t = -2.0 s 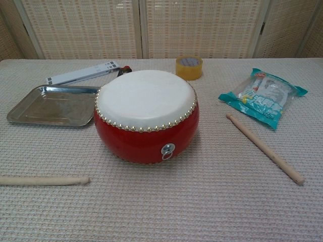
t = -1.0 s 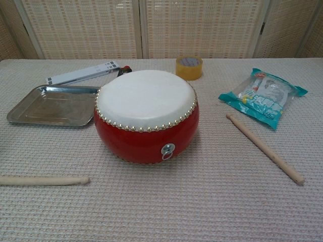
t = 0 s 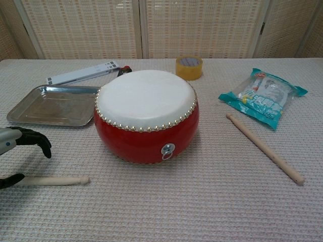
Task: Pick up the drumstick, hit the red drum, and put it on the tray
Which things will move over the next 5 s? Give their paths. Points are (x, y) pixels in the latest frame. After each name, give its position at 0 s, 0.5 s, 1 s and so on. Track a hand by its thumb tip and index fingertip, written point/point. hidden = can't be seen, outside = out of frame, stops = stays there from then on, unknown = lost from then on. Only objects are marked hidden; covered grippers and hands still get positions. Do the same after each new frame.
wooden drumstick: (34, 180) (34, 180) (35, 181) (35, 180) (35, 180) (40, 177) (40, 157) (17, 109) (16, 110) (15, 119) (10, 119)
left robot hand: (23, 176)/(49, 157) (35, 185)/(53, 170) (43, 190)/(57, 177) (44, 188)/(58, 176) (46, 186)/(58, 177) (46, 187)/(56, 181) (42, 163)/(48, 152) (21, 118)/(21, 100) (11, 108)/(15, 94) (13, 112)/(17, 101) (24, 107)/(27, 96)

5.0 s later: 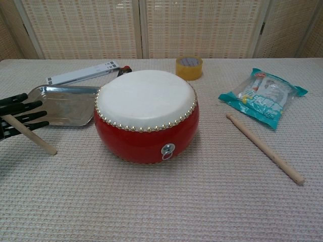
wooden drumstick: (10, 119) (44, 107) (45, 104) (30, 106) (26, 118) (29, 126) (33, 127) (35, 129) (33, 130) (31, 132) (46, 140)
left robot hand: (24, 107)/(27, 96) (57, 111)/(59, 99) (55, 108)/(52, 101) (43, 108)/(40, 102) (47, 115)/(43, 107) (53, 125)/(50, 114) (60, 130)/(59, 121) (56, 124)/(62, 123) (64, 158)/(63, 133) (68, 170)/(66, 144) (72, 173)/(68, 149)

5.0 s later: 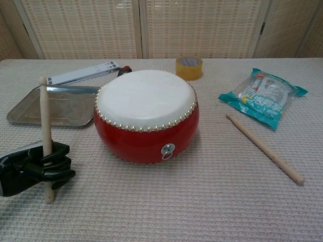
wooden drumstick: (46, 140) (46, 134) (39, 123) (38, 70) (65, 60) (87, 71) (91, 74) (95, 77) (94, 80) (89, 63) (84, 59)
left robot hand: (72, 173)/(68, 149) (73, 159)/(66, 147) (66, 151)/(59, 138) (54, 97)/(48, 83) (66, 79)/(65, 60) (79, 82)/(82, 64) (82, 85)/(86, 67) (88, 90)/(90, 71) (85, 91)/(89, 73) (86, 81)/(85, 58) (82, 77)/(80, 54)

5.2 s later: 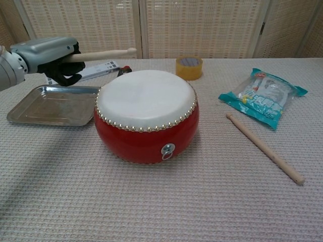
wooden drumstick: (83, 57) (83, 78) (84, 72) (82, 74) (55, 57) (68, 76) (71, 82) (70, 85) (72, 98) stops
left robot hand: (81, 76)/(78, 53) (75, 89)/(79, 71) (80, 87)/(80, 66) (74, 83)/(77, 65) (50, 70)/(48, 52) (57, 85)/(59, 72) (57, 89)/(63, 89) (55, 94)/(72, 72) (51, 98)/(67, 71) (36, 77)/(48, 45) outside

